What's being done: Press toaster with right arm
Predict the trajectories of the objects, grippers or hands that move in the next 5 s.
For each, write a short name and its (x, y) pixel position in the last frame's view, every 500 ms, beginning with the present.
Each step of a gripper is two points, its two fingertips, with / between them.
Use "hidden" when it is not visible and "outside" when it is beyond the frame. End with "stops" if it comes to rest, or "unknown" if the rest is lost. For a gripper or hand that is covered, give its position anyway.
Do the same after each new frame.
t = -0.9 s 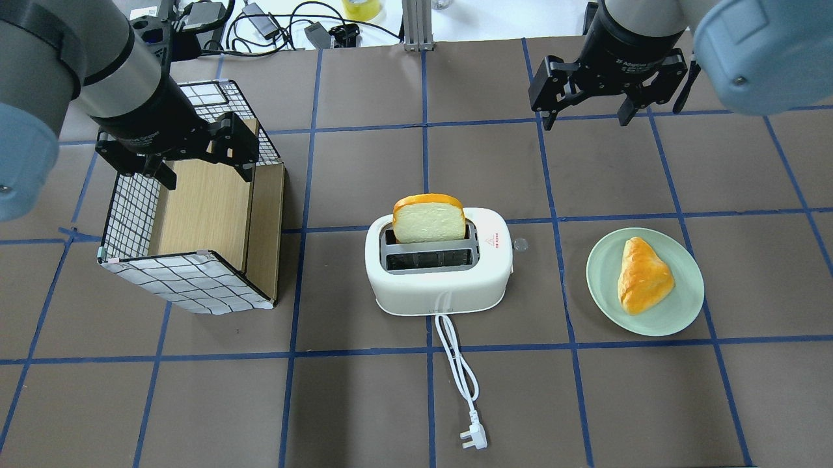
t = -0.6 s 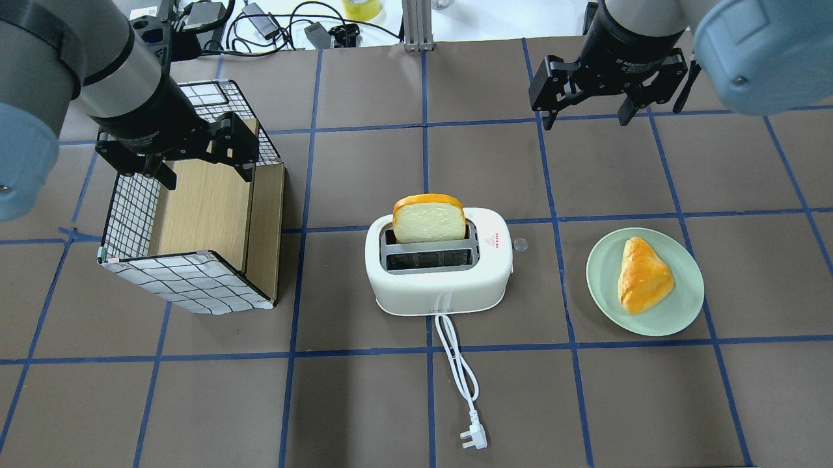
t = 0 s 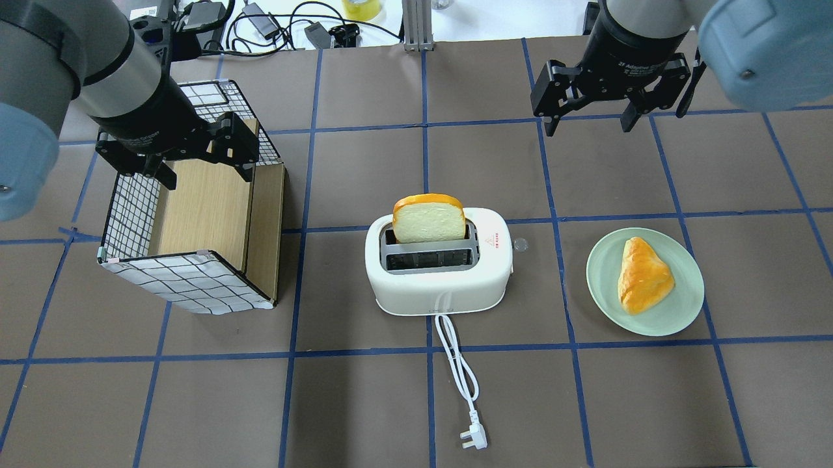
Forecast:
robot's right gripper: (552, 130)/(622, 127) (570, 150)/(611, 149) (565, 179)/(565, 180) (553, 202)/(553, 202) (533, 225)/(533, 226) (524, 237)/(524, 237) (522, 240)/(523, 240) (520, 247)/(520, 247) (518, 253)/(518, 253) (519, 255)/(519, 255) (530, 245)/(530, 245)

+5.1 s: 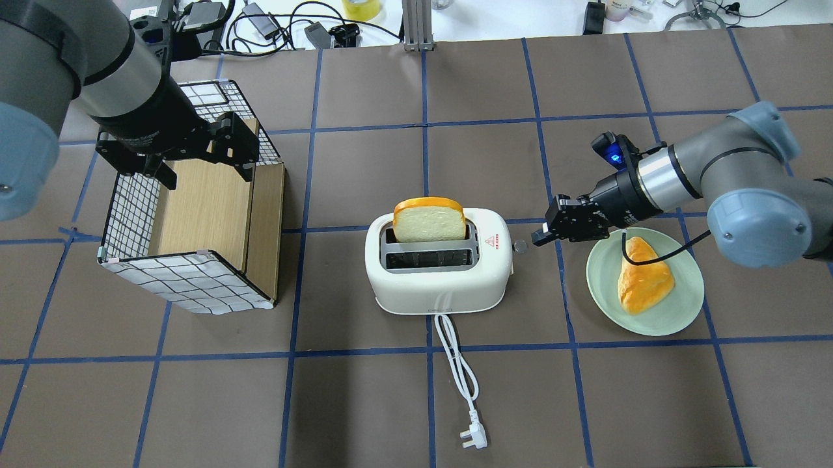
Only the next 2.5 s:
robot's right gripper: (535, 239)/(535, 239) (588, 193)/(588, 193) (628, 144)/(629, 145) (602, 133)/(615, 133) (557, 112)/(620, 114) (543, 109)/(615, 113)

